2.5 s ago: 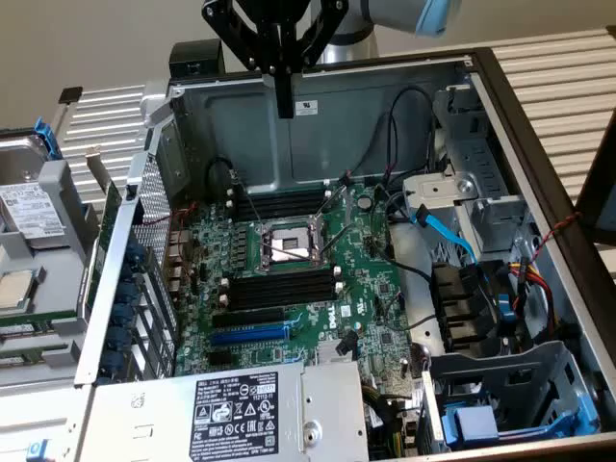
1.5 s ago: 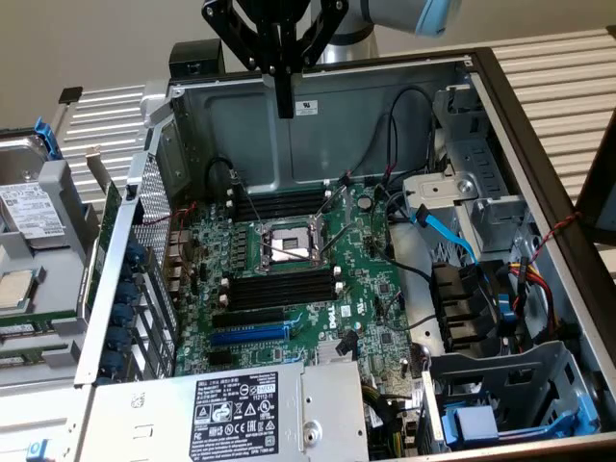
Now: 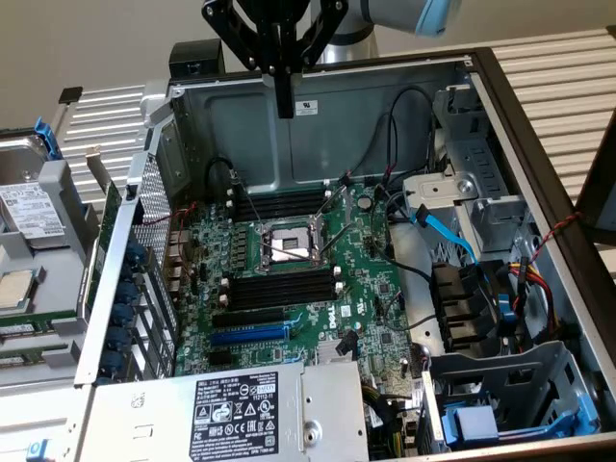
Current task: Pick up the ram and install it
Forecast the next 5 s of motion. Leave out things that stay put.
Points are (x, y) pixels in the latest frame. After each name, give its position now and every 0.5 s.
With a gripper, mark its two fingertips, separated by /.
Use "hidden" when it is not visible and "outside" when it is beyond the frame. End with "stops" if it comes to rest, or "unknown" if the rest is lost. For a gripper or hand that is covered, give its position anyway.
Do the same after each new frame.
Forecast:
black robot gripper: (282, 117)/(290, 117) (271, 119)/(279, 119) (256, 123)/(264, 122) (239, 127)/(246, 126) (225, 130)/(232, 129) (210, 133)/(218, 133) (196, 137)/(204, 136) (179, 141)/(187, 140) (162, 145)/(170, 145) (141, 150)/(149, 149) (118, 156)/(126, 155)

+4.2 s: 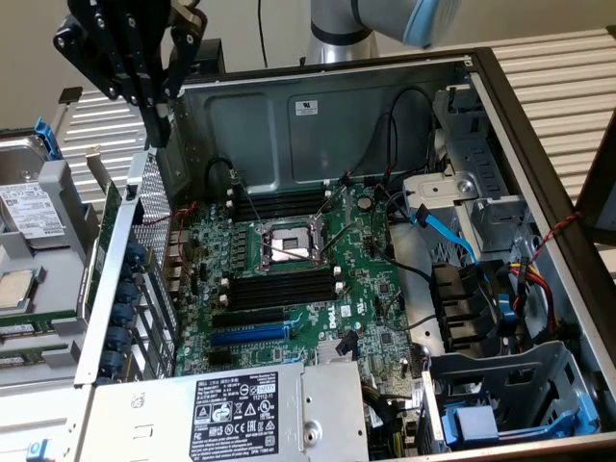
black robot gripper: (155, 147)/(163, 146) (132, 153)/(140, 152) (109, 158)/(117, 157) (84, 165)/(92, 164) (59, 172)/(68, 171) (38, 178)/(47, 176) (18, 182)/(28, 180) outside outside outside outside

